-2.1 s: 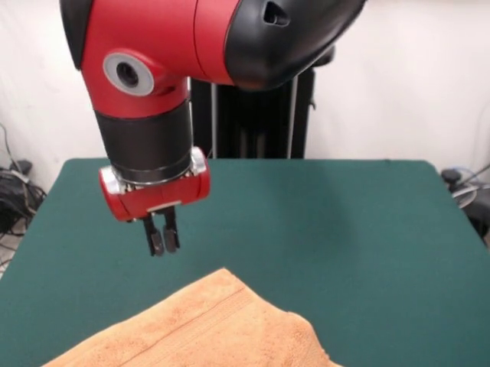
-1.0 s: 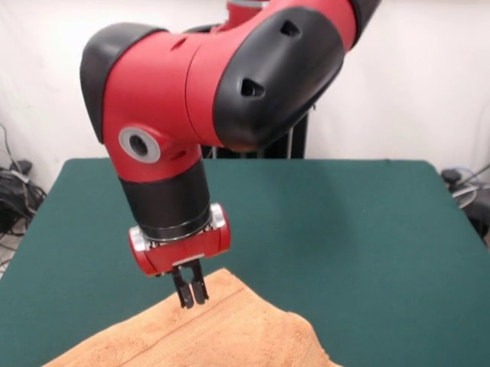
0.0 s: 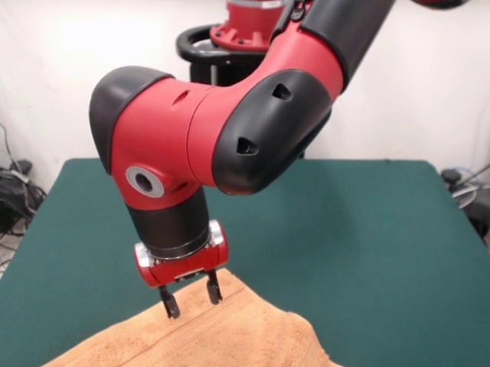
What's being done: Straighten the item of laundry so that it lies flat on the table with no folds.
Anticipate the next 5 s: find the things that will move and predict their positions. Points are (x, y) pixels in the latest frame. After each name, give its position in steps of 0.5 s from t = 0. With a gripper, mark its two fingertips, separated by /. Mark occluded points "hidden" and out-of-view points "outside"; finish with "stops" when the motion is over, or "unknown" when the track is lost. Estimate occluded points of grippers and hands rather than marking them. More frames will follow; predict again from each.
gripper: (210, 304)/(183, 314) (215, 299)/(187, 311) (217, 298)/(190, 309) (225, 299)/(199, 310) (217, 294)/(192, 305) (216, 293)/(191, 304) (212, 294)/(192, 303) (201, 298)/(201, 298) (202, 298)/(200, 298) (218, 287)/(194, 299) (221, 287)/(196, 298)

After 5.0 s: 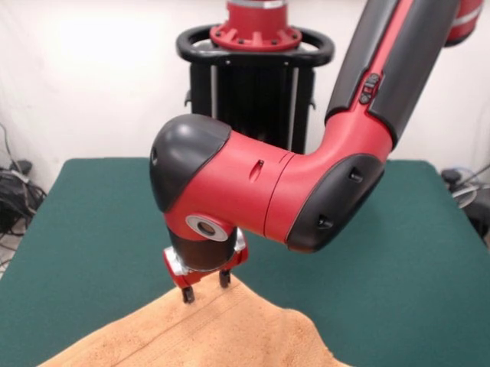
gripper: (221, 286)/(197, 298) (215, 288)/(201, 295) (208, 291)/(208, 291) (208, 291)/(208, 291) (220, 258)/(220, 258) (235, 204)/(235, 204) (210, 220)/(210, 220) (190, 249)/(190, 249) (189, 281)/(189, 281) (198, 313)/(198, 313) (210, 331)/(210, 331)

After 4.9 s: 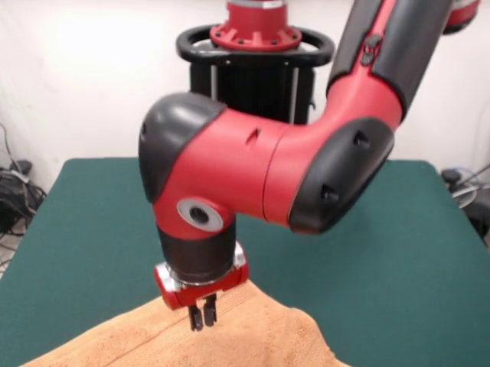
orange towel: (202, 338) (202, 338) (202, 338) (203, 336) (207, 331) (211, 328) (211, 326) (212, 325) (210, 321) (205, 316) (201, 312)
gripper: (206, 327)/(206, 327) (211, 332)/(211, 332) (211, 331)/(211, 331) (216, 321)/(216, 321) (231, 298)/(231, 298) (237, 288)/(237, 288) (236, 284)/(236, 284) (236, 282)/(236, 282) (230, 273)/(230, 273) (211, 256)/(211, 256) (206, 254)/(206, 254)

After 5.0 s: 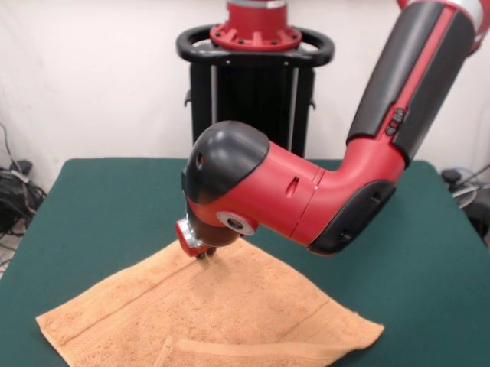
gripper: (206, 254)/(206, 254) (205, 252)/(205, 252) (205, 252)/(205, 252) (201, 251)/(201, 251) (202, 254)/(202, 254) (198, 272)/(198, 272) (201, 305)/(201, 305) (216, 324)/(216, 324) stops

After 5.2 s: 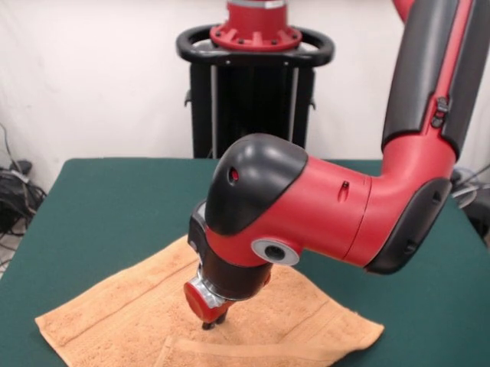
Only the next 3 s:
orange towel: (200, 312) (201, 310) (204, 301) (206, 287) (204, 276) (202, 274) (201, 273)
gripper: (216, 325)/(216, 325) (218, 321)/(218, 321) (223, 308)/(223, 308) (226, 284)/(226, 284) (223, 274)/(223, 274) (220, 272)/(220, 272) (217, 267)/(217, 267)

